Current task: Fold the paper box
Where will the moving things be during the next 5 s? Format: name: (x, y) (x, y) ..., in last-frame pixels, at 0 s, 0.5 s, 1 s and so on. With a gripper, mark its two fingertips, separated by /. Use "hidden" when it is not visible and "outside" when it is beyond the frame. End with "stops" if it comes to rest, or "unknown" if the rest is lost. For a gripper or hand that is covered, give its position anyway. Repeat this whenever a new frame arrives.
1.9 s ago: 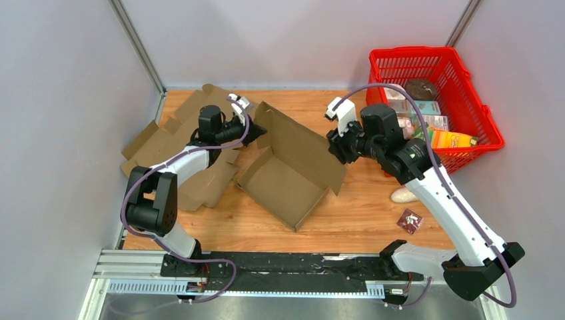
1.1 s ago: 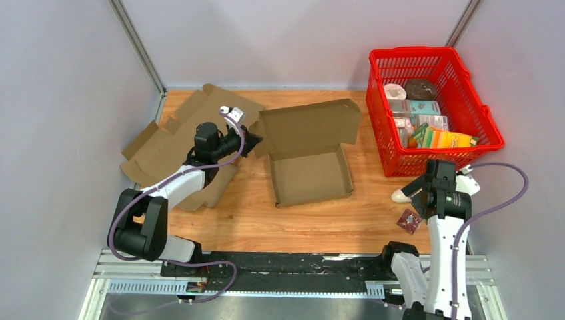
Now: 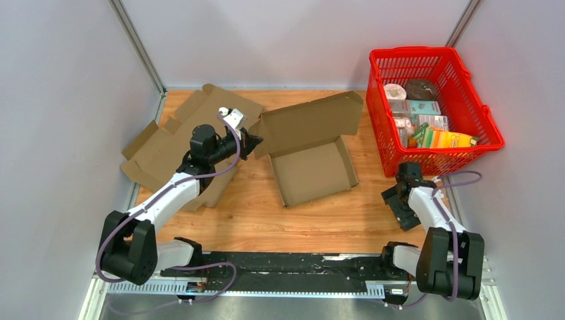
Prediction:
small dark red packet: hidden hidden hidden (404, 210) (377, 220) (356, 229) (356, 229) (355, 229) (352, 227) (347, 210) (326, 186)
robot's right gripper: (387, 203)/(401, 226) (352, 205)/(371, 221) (416, 215)/(419, 224) (412, 210)/(414, 213) (370, 212)/(374, 218) (342, 212)/(368, 221) (343, 218)/(369, 227) (340, 222)/(366, 230) (343, 223)/(362, 229) (341, 205)/(357, 211) (326, 136)/(352, 142)

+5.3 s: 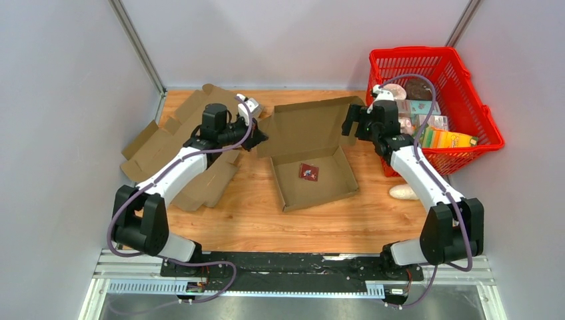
brown cardboard box: (311, 152) (306, 151) (302, 149) (300, 148) (301, 163) (304, 172) (309, 176) (309, 176) (301, 162) (304, 159) (303, 166)
small dark red packet: (309, 172) (307, 173) (304, 173) (298, 165) (298, 178) (301, 184) (305, 187) (305, 187) (297, 177) (303, 177) (302, 182)
robot's left gripper: (267, 137)/(267, 137) (262, 140)/(262, 140) (260, 135)/(260, 135) (259, 127)/(260, 127) (262, 137)/(262, 137) (264, 146)/(264, 146) (269, 149)/(272, 148) (270, 152)/(273, 152) (260, 131)/(262, 131) (267, 133)/(269, 132) (261, 142)/(270, 142)
robot's right gripper: (344, 125)/(369, 129) (337, 118)/(358, 115) (338, 122)/(339, 122) (334, 122)/(335, 122) (338, 138)/(338, 138) (340, 149)/(341, 149) (345, 152)/(346, 152) (346, 151)/(347, 151) (335, 139)/(335, 139) stops

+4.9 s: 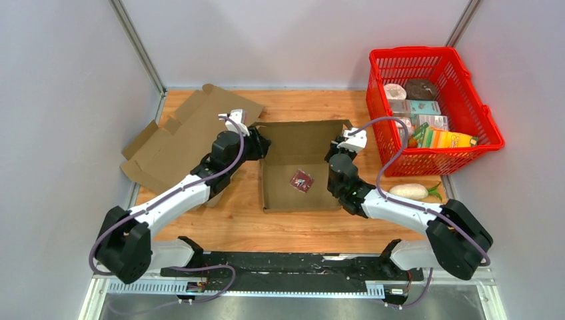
brown cardboard box: (303, 165) (301, 172) (300, 173) (302, 168) (298, 168) (302, 180) (301, 183) (300, 189) (298, 195) (296, 199) (295, 202)
small dark red packet: (302, 181) (301, 185) (301, 185) (302, 181) (299, 176) (305, 184) (304, 187) (302, 192) (301, 196) hidden hidden
robot's left gripper: (262, 141)/(270, 141) (257, 148)/(272, 149) (256, 155)/(261, 155) (264, 144)/(265, 144) (261, 148)/(261, 148) (267, 155)/(267, 155) (267, 156)/(267, 156) (266, 158)/(266, 158) (249, 181)/(260, 183) (242, 163)/(251, 166) (273, 192)/(276, 193)
robot's right gripper: (337, 138)/(339, 139) (333, 136)/(343, 137) (336, 138)/(339, 138) (339, 136)/(339, 136) (337, 142)/(338, 143) (333, 167)/(355, 169) (338, 156)/(365, 155) (275, 170)/(296, 155) (281, 176)/(297, 160) (274, 207)/(289, 192) (288, 210)/(304, 204)

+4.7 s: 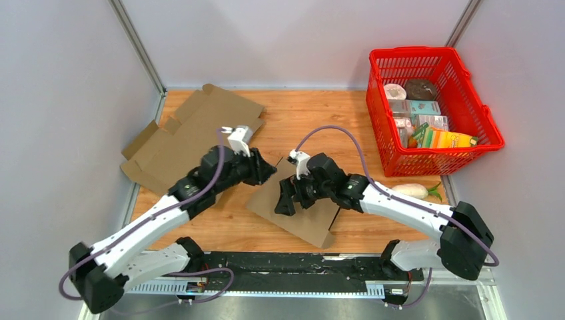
brown cardboard box: (295, 202) (295, 202) (298, 205) (301, 206) (305, 204) (308, 201) (310, 200) (311, 199) (308, 198) (303, 200) (299, 200)
robot's left gripper: (271, 168)/(276, 169) (273, 194)/(277, 194) (266, 194)/(274, 195) (261, 179)/(272, 180) (260, 188)/(273, 188) (264, 187)/(275, 186) (269, 187)/(279, 185) (281, 189)/(289, 186) (287, 189)/(292, 185) (272, 184)/(280, 179) (264, 195)/(274, 187)
robot's right gripper: (276, 210)/(292, 199) (303, 215)/(316, 211) (320, 217)/(337, 218) (337, 208)/(349, 213) (343, 208)/(347, 212) (347, 206)/(349, 209) (350, 206)/(351, 208) (351, 205)/(352, 208) (353, 197)/(363, 210) (334, 183)/(358, 179) (274, 231)/(288, 205)

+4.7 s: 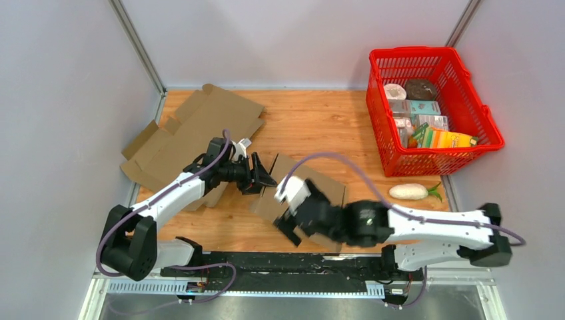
brown cardboard box: (300, 201) (298, 200) (298, 199) (302, 197) (307, 191) (311, 202) (313, 207) stops
robot's left gripper: (266, 190)/(276, 184) (263, 197)/(272, 188) (262, 197)/(271, 188) (250, 195)/(260, 185) (203, 180)/(215, 175) (237, 178)/(245, 180) (256, 178)/(265, 184) (262, 170)/(272, 177) (269, 173)/(269, 173) (271, 180)/(271, 180) (269, 181)/(269, 181)
robot's right gripper: (284, 226)/(304, 200) (279, 230)/(291, 205) (279, 217)/(290, 199) (283, 214)/(291, 201) (288, 199)/(299, 183) (289, 204)/(300, 189) stops

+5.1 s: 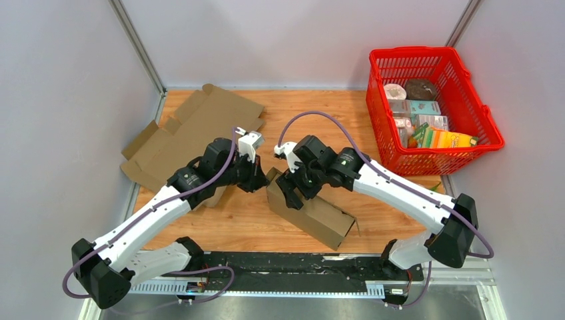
brown cardboard box: (312, 210) (312, 210) (312, 210) (311, 210) (309, 210) (296, 202) (298, 194) stops
robot's left gripper: (269, 182)/(269, 182) (271, 183)/(271, 183) (271, 183)/(271, 183) (273, 183)/(273, 183) (269, 185)/(269, 185) (255, 183)/(255, 183) stops
robot's right gripper: (288, 204)/(303, 189) (310, 200)/(334, 186) (344, 216)/(361, 212) (343, 220)/(359, 216) (343, 226)/(366, 223) (321, 209)/(341, 205) (335, 197)/(362, 187) (345, 198)/(356, 194) (341, 194)/(342, 194) stops

